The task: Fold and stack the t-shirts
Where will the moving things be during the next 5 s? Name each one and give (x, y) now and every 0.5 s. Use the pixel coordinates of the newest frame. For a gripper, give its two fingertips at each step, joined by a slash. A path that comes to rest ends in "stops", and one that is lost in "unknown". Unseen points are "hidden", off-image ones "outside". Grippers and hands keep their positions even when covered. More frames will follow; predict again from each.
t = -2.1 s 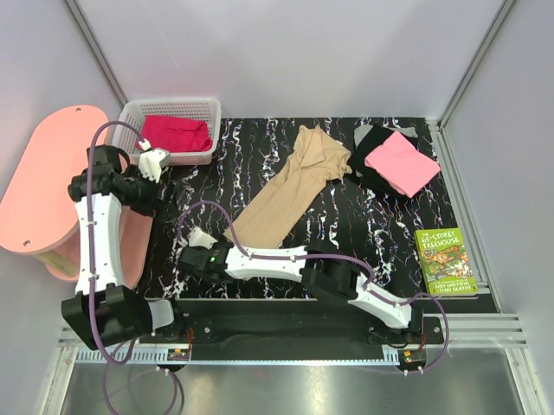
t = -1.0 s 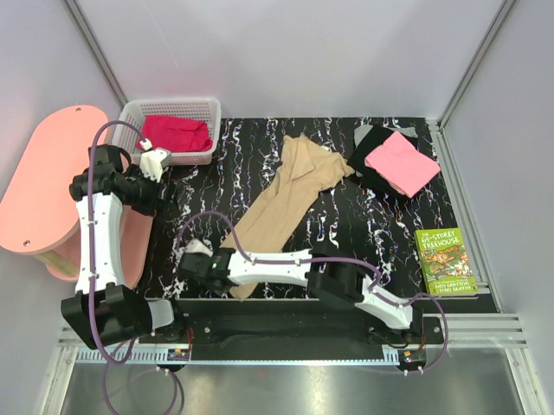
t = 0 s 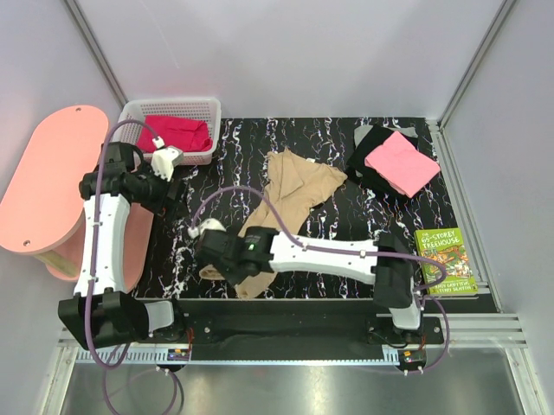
tan t-shirt: (274, 222) (277, 217) (279, 212) (281, 210) (281, 210) (281, 210) (278, 209) (271, 219) stops
robot's left gripper: (164, 199)/(189, 212) (168, 199)/(193, 213) (169, 197)/(193, 212) (172, 202)/(196, 217) (173, 204)/(197, 220) (175, 204)/(198, 218) (173, 200)/(197, 215) (164, 194)/(190, 208) (159, 180)/(186, 191) stops
robot's right gripper: (233, 276)/(233, 276) (251, 252)/(251, 252) (270, 226)/(270, 226) (267, 226)/(290, 214) (266, 213)/(292, 201) (266, 234)/(268, 233) (257, 235)/(258, 234) (243, 246)/(267, 233) (231, 287)/(243, 260) (230, 282)/(240, 260) (246, 264)/(246, 264)

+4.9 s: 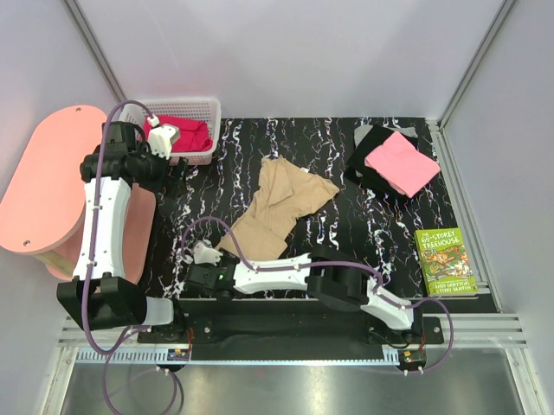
tan t-shirt: (271, 219) (267, 225) (250, 245) (252, 233) (258, 225) (265, 225) (272, 219) stops
robot's left gripper: (159, 180)/(186, 191) (159, 179)/(186, 190) (158, 177)/(185, 188) (158, 176)/(185, 188) (158, 176)/(185, 188) (158, 177)/(185, 189) (193, 199)/(215, 218) (222, 214)/(241, 233) (228, 216)/(245, 238) (210, 203)/(231, 223) (203, 203)/(225, 223)
robot's right gripper: (242, 268)/(247, 260) (239, 270)/(239, 270) (214, 289)/(214, 289) (244, 230)/(244, 230) (261, 207)/(261, 207) (270, 211)/(292, 209) (288, 187)/(315, 183) (270, 199)/(295, 198) (276, 204)/(301, 201) (281, 196)/(305, 190) (295, 198)/(295, 198)

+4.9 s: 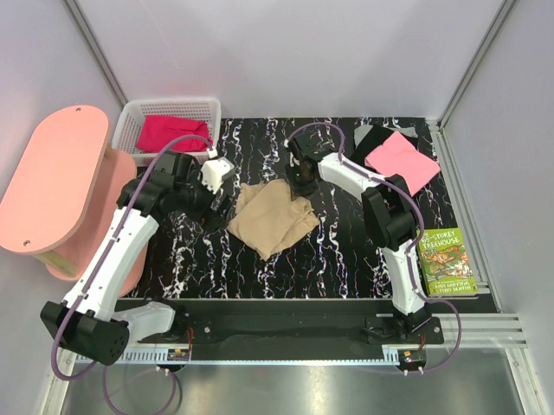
tan t-shirt: (272, 219) (271, 219) (257, 229) (255, 238) (262, 230) (267, 217) (275, 207) (287, 204) (290, 203) stops
robot's left gripper: (204, 203)/(226, 223) (186, 195)/(210, 212) (161, 176)/(189, 189) (163, 178)/(190, 190) (164, 178)/(191, 192) (169, 181)/(195, 195) (173, 185)/(198, 199) (176, 185)/(201, 200) (219, 196)/(238, 217) (263, 209)/(277, 231) (270, 210)/(284, 227)
robot's right gripper: (293, 199)/(298, 198) (284, 193)/(284, 193) (234, 250)/(234, 250) (240, 240)/(240, 240) (276, 218)/(276, 218) (266, 202)/(266, 202) (293, 200)/(293, 200) (295, 194)/(320, 196) (282, 172)/(307, 172) (275, 169)/(296, 176) (282, 182)/(302, 190)

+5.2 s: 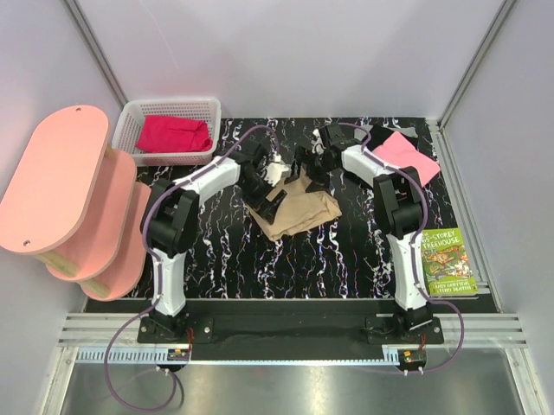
tan t-shirt: (294, 205) (297, 212) (288, 223) (287, 223) (287, 223) (287, 222) (286, 221) (281, 221) (278, 220) (279, 216) (294, 193)
robot's left gripper: (257, 209)/(273, 223) (249, 206)/(265, 219) (234, 180)/(252, 197) (252, 178)/(268, 198) (264, 201)/(279, 219) (268, 209)/(281, 227) (269, 211)/(283, 229) (269, 218)/(282, 236) (269, 218)/(283, 235) (268, 216)/(282, 234) (204, 163)/(226, 180)
robot's right gripper: (287, 184)/(307, 191) (295, 198)/(315, 209) (289, 208)/(313, 216) (315, 203)/(339, 215) (309, 218)/(326, 235) (305, 210)/(318, 227) (300, 206)/(312, 224) (298, 211)/(306, 221) (289, 213)/(294, 219) (289, 218)/(290, 218) (306, 172)/(307, 173)

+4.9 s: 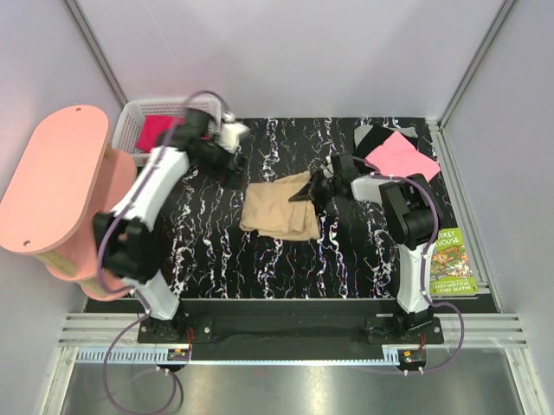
tan t-shirt: (280, 208) (326, 155) (373, 148) (391, 157) (392, 162) stops
robot's left gripper: (225, 174)/(244, 189) (198, 185)/(219, 201) (197, 189)/(218, 204) (198, 190)/(219, 205) (198, 189)/(218, 205) (198, 188)/(218, 204) (198, 188)/(218, 203) (197, 188)/(218, 203) (199, 190)/(220, 203) (198, 189)/(219, 203) (187, 184)/(211, 199)
robot's right gripper: (292, 202)/(292, 203) (331, 136)/(332, 137) (384, 128)/(384, 129) (402, 155)/(405, 161) (424, 153)/(441, 176) (397, 124)/(408, 149) (389, 143)/(398, 166) (393, 120)/(402, 144) (374, 125)/(380, 147) (375, 123)/(380, 145) (348, 129)/(367, 138)

